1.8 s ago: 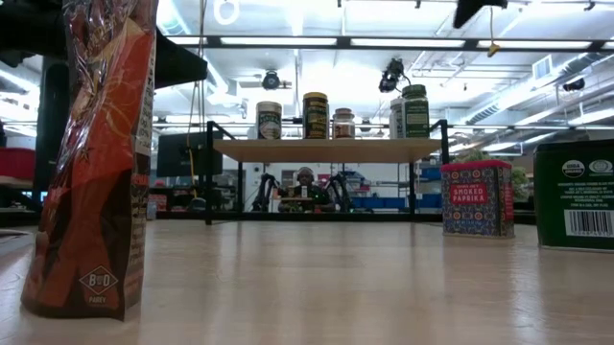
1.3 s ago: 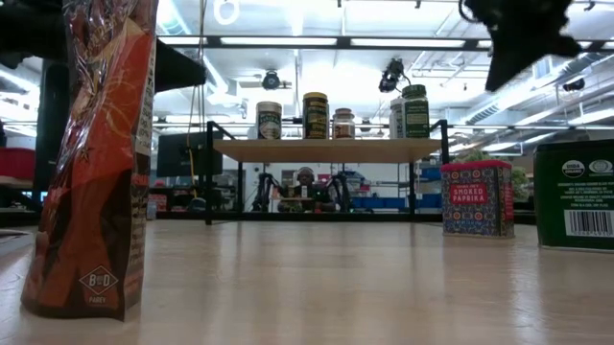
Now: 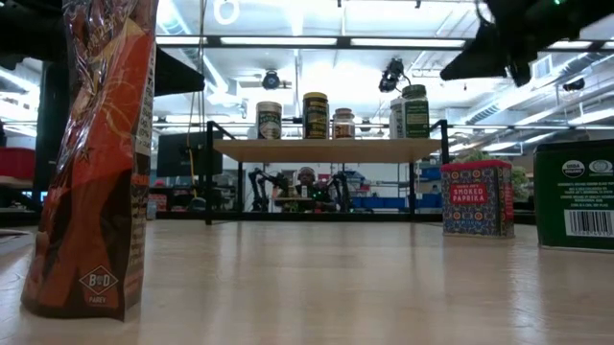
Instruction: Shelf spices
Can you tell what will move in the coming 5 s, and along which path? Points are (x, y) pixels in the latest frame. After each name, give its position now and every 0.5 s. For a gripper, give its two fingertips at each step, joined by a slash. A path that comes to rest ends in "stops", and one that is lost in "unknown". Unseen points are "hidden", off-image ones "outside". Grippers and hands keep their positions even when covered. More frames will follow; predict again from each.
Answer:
robot's right gripper: (440, 77)/(440, 77) (428, 74)/(428, 74) (418, 103)/(418, 103) (422, 110)/(422, 110) (421, 112)/(421, 112) (419, 107)/(419, 107) (435, 80)/(435, 80) (474, 81)/(474, 81) (510, 91)/(510, 91) (535, 101)/(544, 103) (476, 111)/(503, 119)

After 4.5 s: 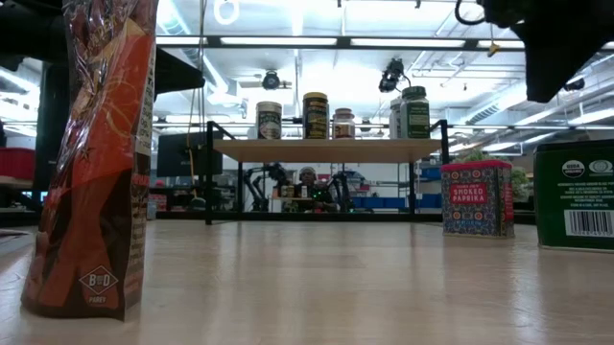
smoked paprika tin: (477, 198) (477, 198) (477, 198) (475, 198) (469, 198) (474, 193) (491, 214) stops
robot's right gripper: (535, 101)/(544, 103) (476, 111)/(503, 119) (470, 157)/(492, 163) (462, 172)/(480, 174) (456, 171)/(473, 175) (461, 164)/(474, 168) (458, 106)/(465, 114) (477, 120)/(484, 123) (558, 154)/(589, 149) (566, 181)/outside (477, 117)/(518, 129)

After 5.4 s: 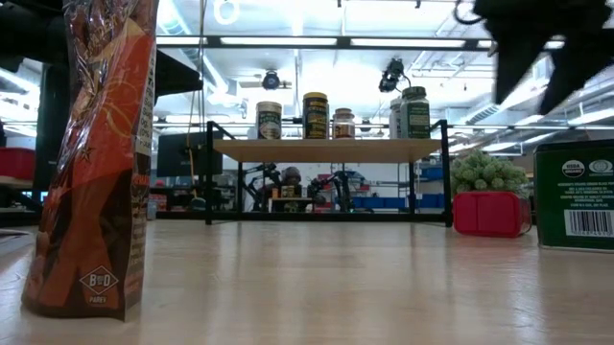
smoked paprika tin: (491, 214) (491, 214) (491, 214) (491, 214) (491, 214) (489, 214) (471, 214) (434, 214) (419, 214) stops
robot's left gripper: (202, 86)/(199, 79) (202, 83)/(199, 75) (210, 83)/(205, 73) (290, 88)/(286, 78) (404, 142)/(406, 139) (413, 190)/(413, 190) (394, 211)/(394, 211) (381, 208)/(381, 208) (372, 194)/(372, 194) (330, 133)/(330, 133) (342, 146)/(342, 146)
robot's right gripper: (498, 105)/(542, 116) (552, 91)/(611, 107) (506, 129)/(552, 130) (540, 125)/(583, 122) (554, 121)/(581, 119) (533, 163)/(534, 162) (491, 203)/(491, 203) (435, 171)/(435, 171) (427, 117)/(427, 117) (480, 133)/(480, 133) (444, 178)/(444, 178)

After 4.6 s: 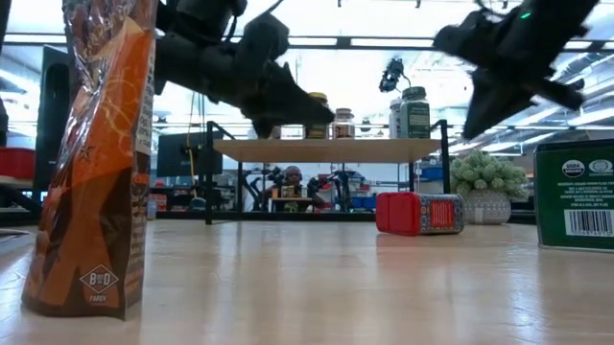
smoked paprika tin: (419, 214) (419, 214) (419, 214) (436, 196) (425, 199) stops
robot's left gripper: (332, 120)/(332, 120) (343, 146)/(343, 146) (345, 159)/(345, 159) (347, 156)/(347, 156) (344, 161)/(344, 161) (307, 92)/(307, 92) (221, 66)/(221, 66) (195, 80)/(195, 80) (187, 102)/(187, 102) stops
robot's right gripper: (467, 138)/(467, 138) (435, 179)/(435, 179) (444, 197)/(444, 197) (473, 212)/(473, 212) (472, 201)/(472, 201) (508, 166)/(509, 166) (497, 164)/(498, 164) (479, 144)/(484, 147) (435, 92)/(430, 110) (422, 101)/(417, 117) (420, 104)/(409, 116)

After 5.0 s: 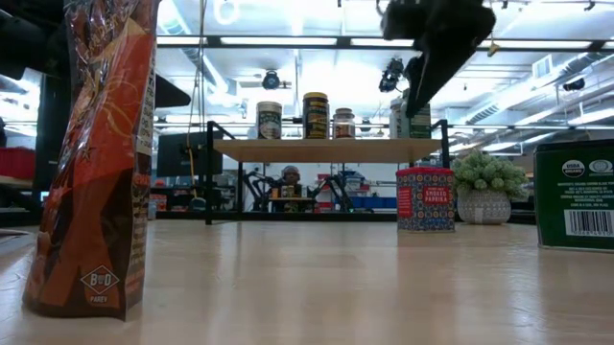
smoked paprika tin: (425, 199) (425, 199) (425, 199) (425, 199) (427, 199) (427, 187) (406, 126) (375, 60) (363, 65) (357, 105) (360, 119)
robot's right gripper: (420, 104)/(409, 116) (435, 148)/(412, 157) (425, 170)/(406, 174) (441, 182)/(422, 186) (435, 182)/(420, 185) (441, 175)/(427, 179) (418, 107)/(407, 116) (382, 37)/(378, 46) (366, 47)/(368, 51) (359, 96)/(362, 97) (360, 108)/(362, 111)

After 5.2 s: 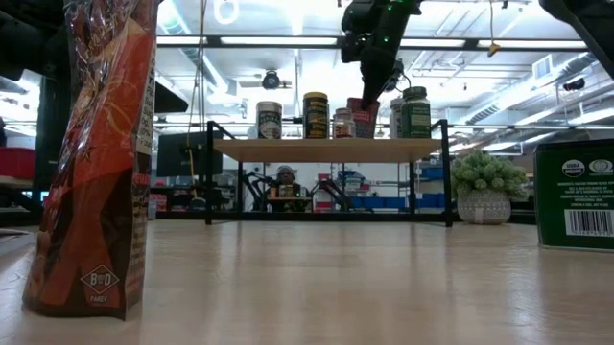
robot's right gripper: (364, 108)/(365, 111) (365, 113)/(365, 116) (361, 112)/(361, 115) (357, 85)/(358, 89) (372, 56)/(372, 57) (442, 12)/(442, 12) (407, 112)/(407, 112) (355, 104)/(355, 104) (370, 82)/(370, 82) stops

